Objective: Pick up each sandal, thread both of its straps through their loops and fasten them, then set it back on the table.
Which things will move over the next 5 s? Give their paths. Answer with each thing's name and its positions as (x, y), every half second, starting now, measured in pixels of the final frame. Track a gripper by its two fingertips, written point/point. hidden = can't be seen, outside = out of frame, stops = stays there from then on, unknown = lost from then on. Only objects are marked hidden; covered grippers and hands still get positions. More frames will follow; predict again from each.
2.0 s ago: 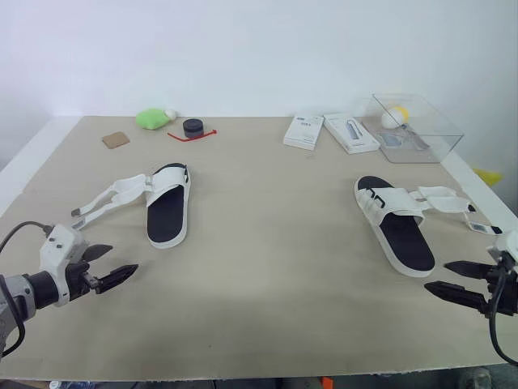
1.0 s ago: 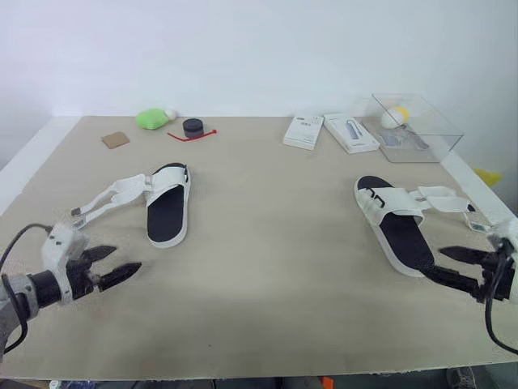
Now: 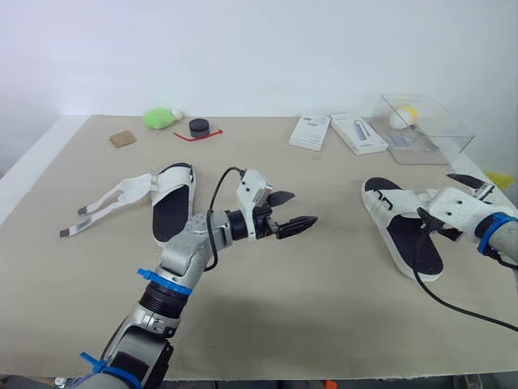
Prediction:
white and black strapped sandal: (403, 224) (403, 224) (403, 224) (366, 236) (309, 254) (305, 263) (302, 268) stops
left gripper: (295, 194)/(318, 217) (298, 194)/(321, 216) (295, 191)/(320, 216) (267, 185)/(288, 206) (231, 187)/(245, 202) (234, 209)/(242, 217) (242, 236)/(246, 239) (255, 261)/(258, 264) stops
right gripper: (447, 175)/(417, 210) (421, 190)/(396, 220) (404, 201)/(394, 219) (356, 211)/(355, 220) (303, 231)/(305, 243) (315, 225)/(317, 250) (326, 208)/(321, 234) (328, 185)/(313, 196) (294, 193)/(308, 214) (285, 186)/(292, 204) (275, 213)/(280, 225)

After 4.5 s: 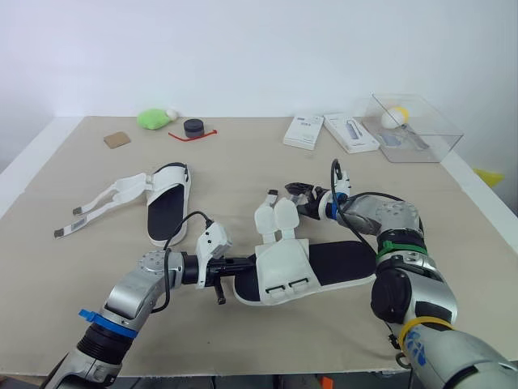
right gripper: (285, 186)/(292, 204) (275, 213)/(280, 225) (265, 240)/(267, 247) (276, 299)/(282, 308) (303, 310)/(309, 345) (312, 305)/(316, 340) (309, 291)/(310, 307) (306, 281)/(306, 286) (304, 276)/(304, 280) (302, 271)/(302, 275) (301, 269)/(302, 272)

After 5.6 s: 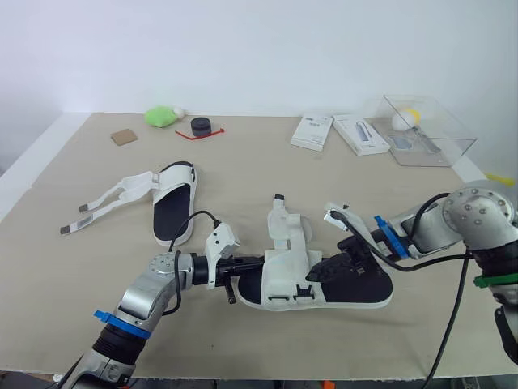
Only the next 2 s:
right gripper: (306, 276)/(307, 280) (305, 281)/(306, 284) (305, 288)/(306, 292) (285, 261)/(287, 264) (292, 266)/(294, 270)

